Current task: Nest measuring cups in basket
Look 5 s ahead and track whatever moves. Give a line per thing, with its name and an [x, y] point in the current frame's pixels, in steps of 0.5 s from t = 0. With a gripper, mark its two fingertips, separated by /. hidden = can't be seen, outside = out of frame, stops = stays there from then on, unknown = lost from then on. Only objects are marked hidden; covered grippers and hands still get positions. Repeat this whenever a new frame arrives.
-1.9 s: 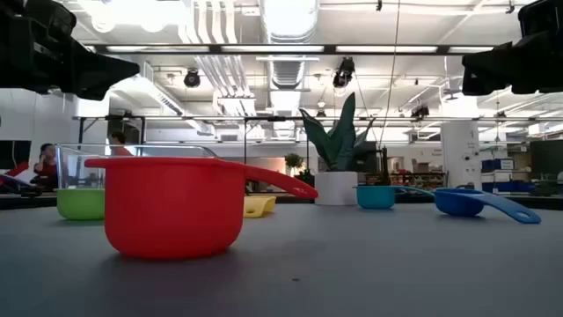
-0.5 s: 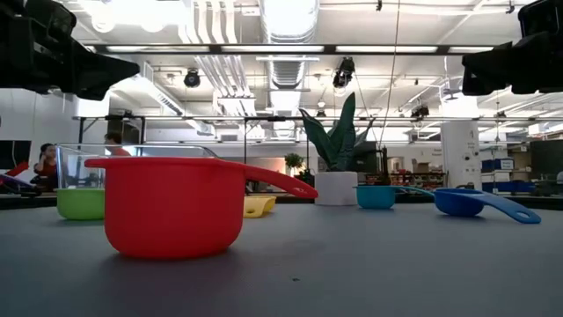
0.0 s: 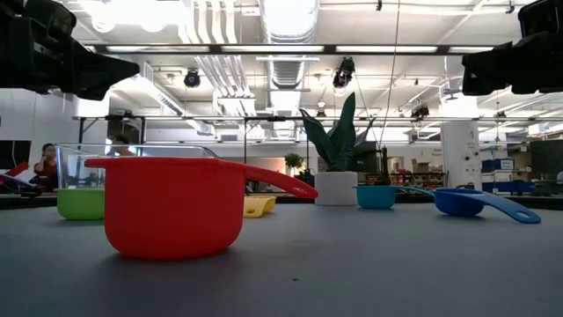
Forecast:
left gripper: [138, 67]/[136, 71] [138, 67]/[136, 71] [130, 25]/[129, 30] outside outside outside outside outside outside outside outside
right gripper: [463, 58]/[464, 63] [464, 45]/[464, 50] [459, 32]/[459, 38] outside outside outside outside outside outside outside outside

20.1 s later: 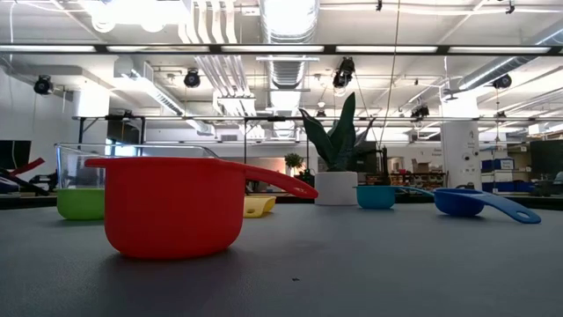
left gripper: outside outside outside outside [28, 66]/[34, 64] [57, 110]/[64, 107] [43, 157]/[52, 152] [29, 170]/[39, 163] [23, 171]/[32, 165] [19, 170]/[28, 165] [18, 168]/[27, 164]
right gripper: outside outside outside outside outside outside [187, 19]/[190, 25] [114, 36]/[118, 43] outside outside outside

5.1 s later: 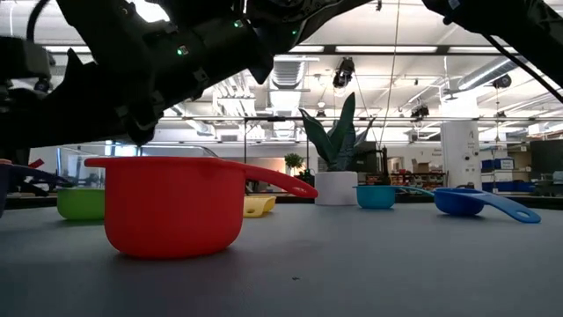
red measuring cup: [180, 204] [180, 204] [180, 204] [180, 204] [180, 204] [180, 204] [180, 204] [180, 204] [191, 205] [231, 207] [231, 207]
right gripper: outside outside [61, 127]/[67, 133] [68, 123]/[74, 129] [65, 161]/[71, 164] [59, 180]/[65, 183] [59, 176]/[65, 180] [63, 180]/[69, 183] [44, 191]/[49, 195] [9, 191]/[13, 198] [43, 192]/[49, 198]

